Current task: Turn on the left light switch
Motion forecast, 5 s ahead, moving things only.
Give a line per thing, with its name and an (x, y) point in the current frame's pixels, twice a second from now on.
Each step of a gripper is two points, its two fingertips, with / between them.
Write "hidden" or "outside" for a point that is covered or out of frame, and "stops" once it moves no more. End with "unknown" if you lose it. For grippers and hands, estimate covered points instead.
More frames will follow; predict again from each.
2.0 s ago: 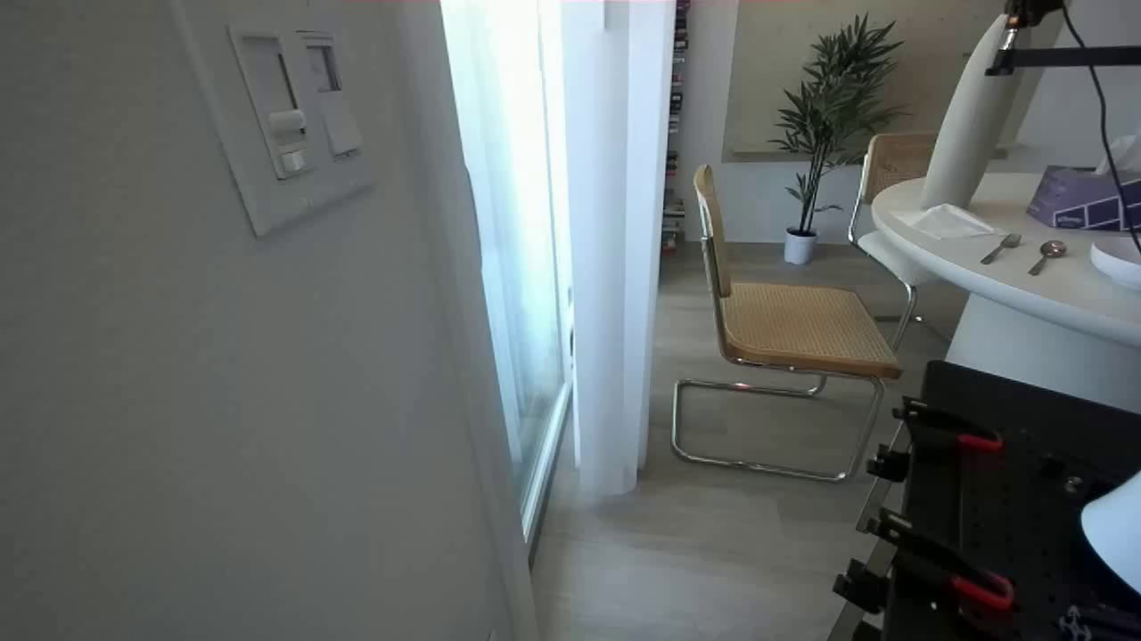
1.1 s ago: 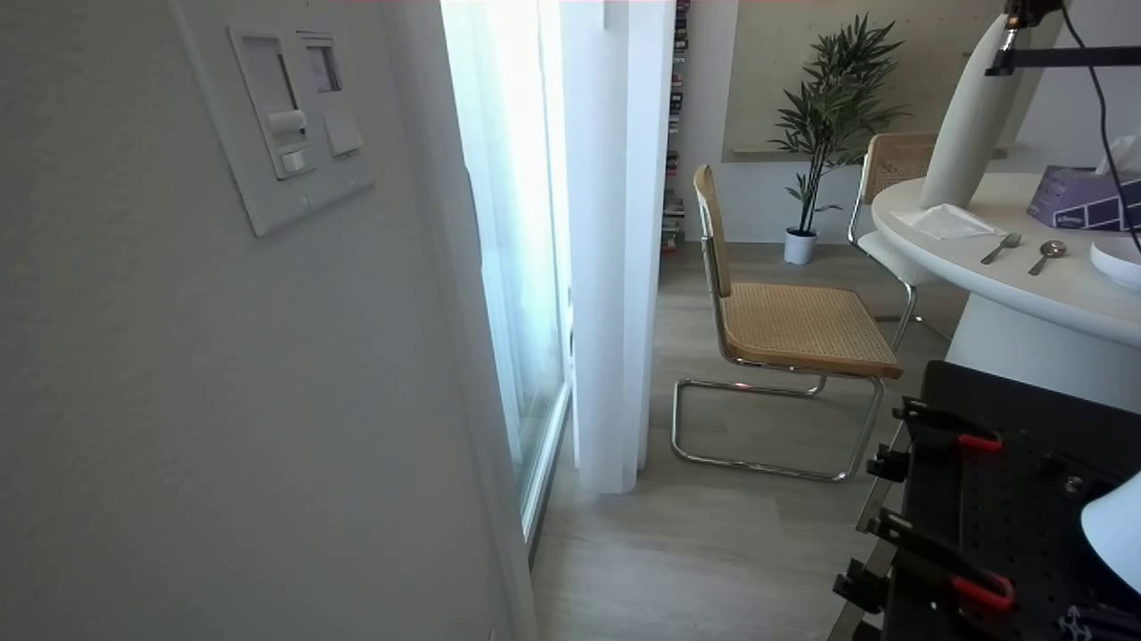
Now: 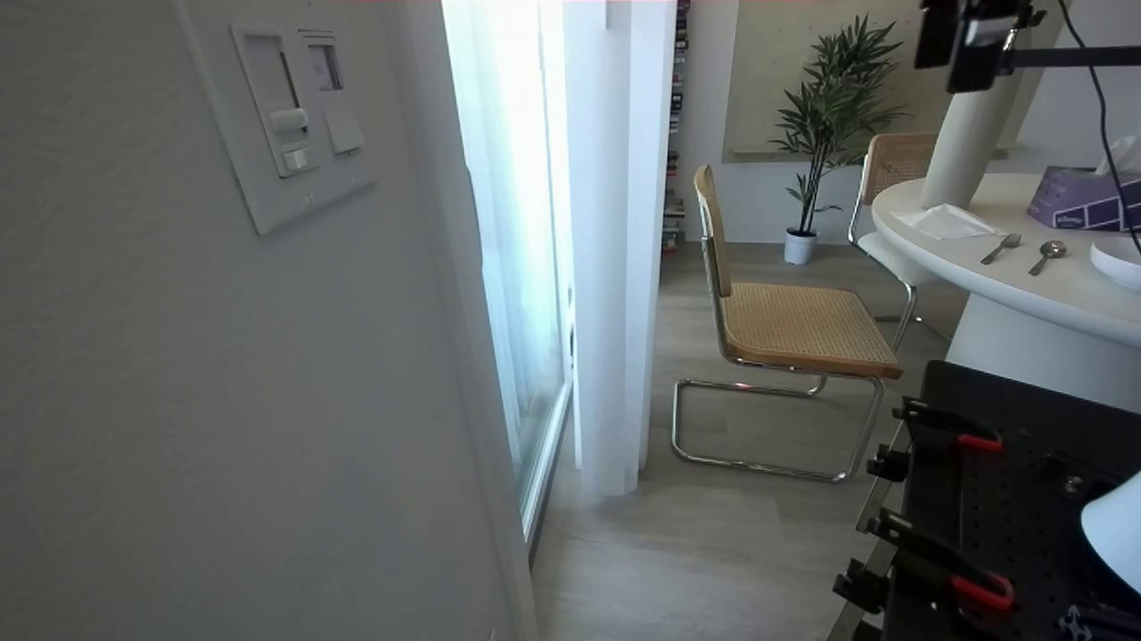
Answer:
black robot gripper: (970, 85)/(931, 62) (821, 134)/(802, 101) (681, 138)/(691, 108) (541, 140)/(581, 113) (443, 137)/(490, 119) (380, 132)/(417, 124) (323, 127)/(349, 129) (301, 131)/(319, 131) (291, 140)/(305, 138) (291, 151)/(305, 148) (300, 152)/(314, 149)

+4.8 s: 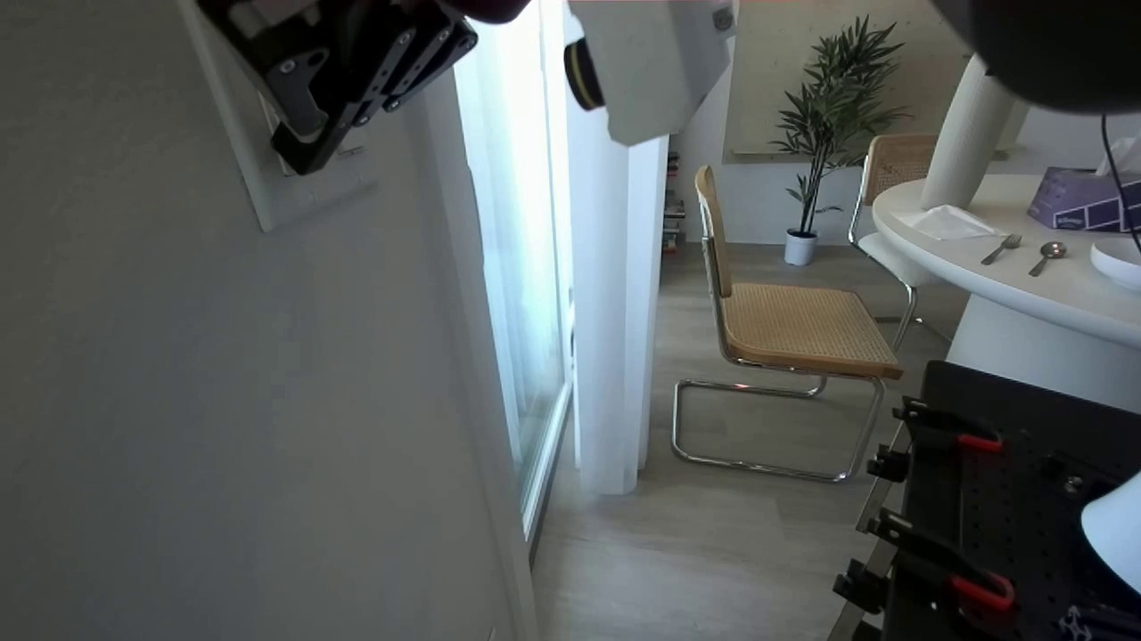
black robot gripper: (291, 158)/(305, 155) (313, 143)/(328, 141) (359, 132)/(371, 130) (460, 139)/(467, 135) (478, 136)/(483, 133) (421, 143)/(430, 139) (339, 145)/(351, 143) (302, 143)/(315, 141) stops

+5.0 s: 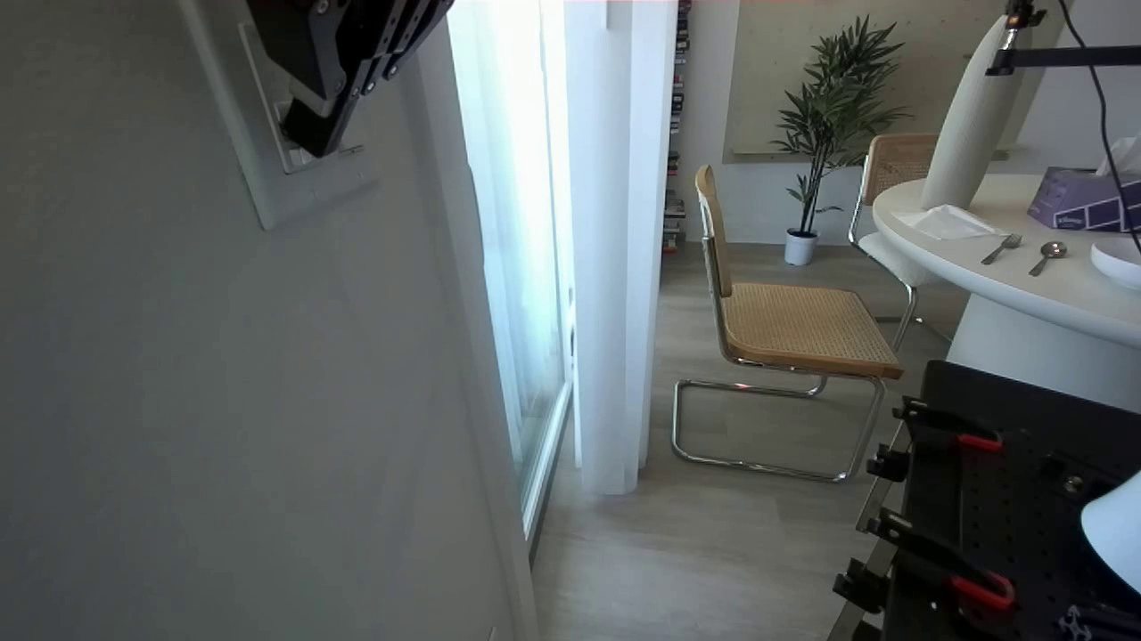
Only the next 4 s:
white dimmer slider knob: (292, 112) (291, 106) (287, 94) (275, 59) (275, 58) (275, 59) (275, 59) (271, 61) (266, 66)
black robot gripper: (300, 142)/(312, 141) (300, 136)/(312, 134) (298, 126)/(310, 125) (289, 95)/(303, 95) (415, 65)/(426, 63) (551, 34)/(557, 31) outside outside outside

